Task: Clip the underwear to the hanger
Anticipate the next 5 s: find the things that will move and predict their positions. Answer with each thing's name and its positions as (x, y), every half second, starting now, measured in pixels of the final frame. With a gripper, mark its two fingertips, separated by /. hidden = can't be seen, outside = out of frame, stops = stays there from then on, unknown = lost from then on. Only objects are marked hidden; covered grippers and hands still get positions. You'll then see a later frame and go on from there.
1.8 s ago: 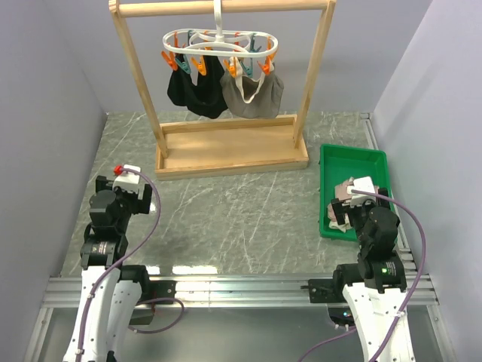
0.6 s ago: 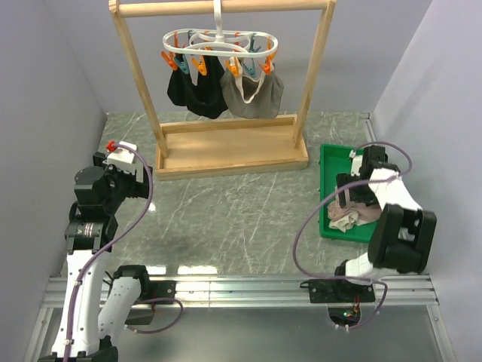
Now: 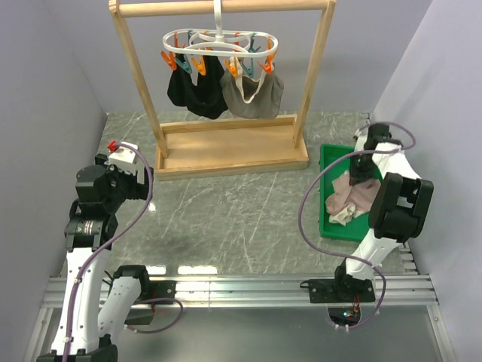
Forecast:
pink underwear with cream waistband: (352, 198) (307, 192) (268, 201) (250, 222) (250, 222) (250, 222) (249, 225) (239, 229) (232, 232) (232, 232) (234, 217)
robot's left gripper: (122, 169)/(152, 177) (124, 165)/(153, 172) (139, 162)/(165, 172) (181, 182)/(197, 195) (225, 185)/(235, 194) (234, 197)/(240, 203) (223, 208)/(223, 208) (192, 235)/(194, 246) (184, 209)/(193, 217) (188, 221)/(197, 225) (199, 211)/(199, 211)
robot's right gripper: (351, 184)/(351, 184) (340, 139)/(340, 139) (278, 228)/(284, 207) (285, 208)/(296, 197) (287, 203)/(299, 197) (290, 202)/(302, 196) (289, 201)/(302, 196) (287, 202)/(298, 197) (272, 200)/(281, 197) (262, 209)/(271, 206) (265, 198)/(265, 198)

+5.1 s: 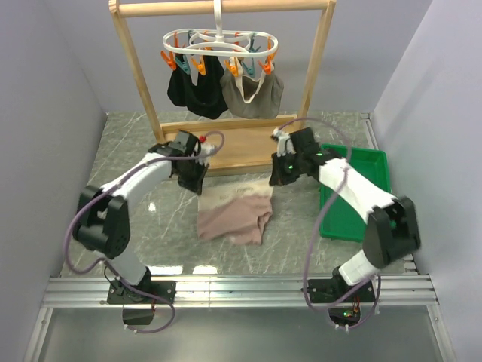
pink underwear with cream waistband: (235, 212) (243, 173) (240, 223) (240, 229) stops
robot's left gripper: (200, 194)/(200, 194) (190, 162)/(190, 162) (190, 189)/(190, 189) (198, 197)/(198, 198) (186, 171)/(199, 177) (165, 123)/(189, 131) (145, 68)/(166, 66) (159, 61)/(171, 60) (166, 59)/(176, 58) (170, 56)/(178, 55) (173, 57)/(178, 56)
robot's right gripper: (271, 183)/(271, 183) (296, 164)/(296, 164) (286, 188)/(286, 188) (274, 200)/(275, 199) (278, 175)/(291, 171) (281, 147)/(301, 135) (245, 129)/(263, 110) (213, 106)/(230, 92) (201, 90)/(215, 79) (196, 85)/(207, 76) (189, 78)/(199, 69)

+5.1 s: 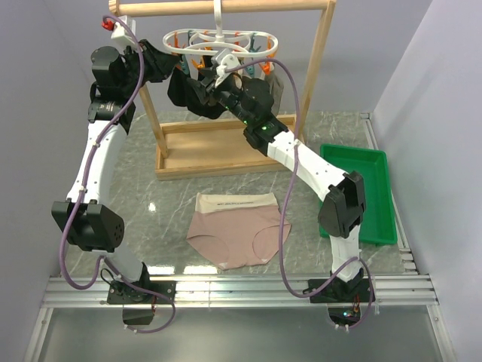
robot's left gripper: (175, 58)/(178, 57) (178, 57)/(178, 57) (180, 58)/(180, 58) (181, 60)/(181, 60) (181, 59)/(182, 58) (169, 67)/(180, 64) (173, 69)/(184, 68) (179, 69)/(193, 65) (183, 67)/(192, 64) (185, 62)/(193, 60) (187, 62)/(194, 59)

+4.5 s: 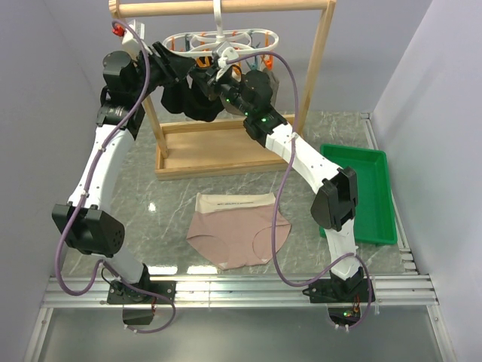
robot's left gripper: (185, 62)/(194, 60) (187, 62)/(194, 59) (187, 61)/(195, 58) (192, 58)/(193, 58) (188, 53)/(189, 53) stops
robot's right gripper: (189, 73)/(191, 71) (189, 73)/(191, 70) (190, 73)/(192, 71) (192, 76)/(197, 71) (203, 145)/(211, 132) (204, 197)/(214, 190) (189, 208)/(209, 203) (197, 210)/(217, 206) (205, 208)/(225, 204) (208, 204)/(229, 202) (206, 198)/(227, 196)

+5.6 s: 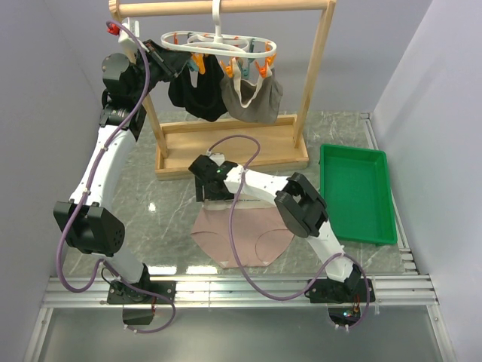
pink underwear with cream waistband: (243, 229) (243, 229) (243, 229) (243, 229) (244, 229) (244, 229) (245, 228) (243, 218) (224, 174) (213, 138) (208, 121)
robot's right gripper: (204, 199)/(225, 198) (214, 200)/(225, 199) (208, 202)/(227, 200) (203, 207)/(225, 203) (203, 205)/(225, 202) (215, 204)/(225, 203) (220, 200)/(220, 200) (225, 181)/(225, 181) (214, 142)/(214, 142) (210, 107)/(210, 107) (202, 91)/(202, 91)

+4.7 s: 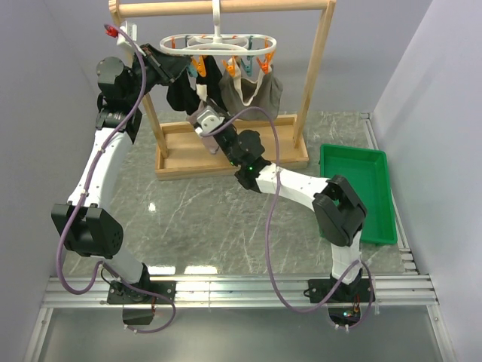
pink underwear with cream waistband: (209, 124) (207, 119) (206, 116) (206, 117) (206, 119) (205, 115) (205, 115) (205, 120) (203, 117) (203, 115) (204, 111)
robot's right gripper: (205, 97)/(205, 97) (203, 87)/(203, 87) (204, 84)/(204, 84) (203, 87)/(203, 87) (203, 88)/(203, 88) (202, 83)/(202, 83) (201, 83)/(201, 83) (201, 92)/(201, 92) (201, 88)/(201, 88) (201, 83)/(201, 83) (203, 77)/(203, 77)

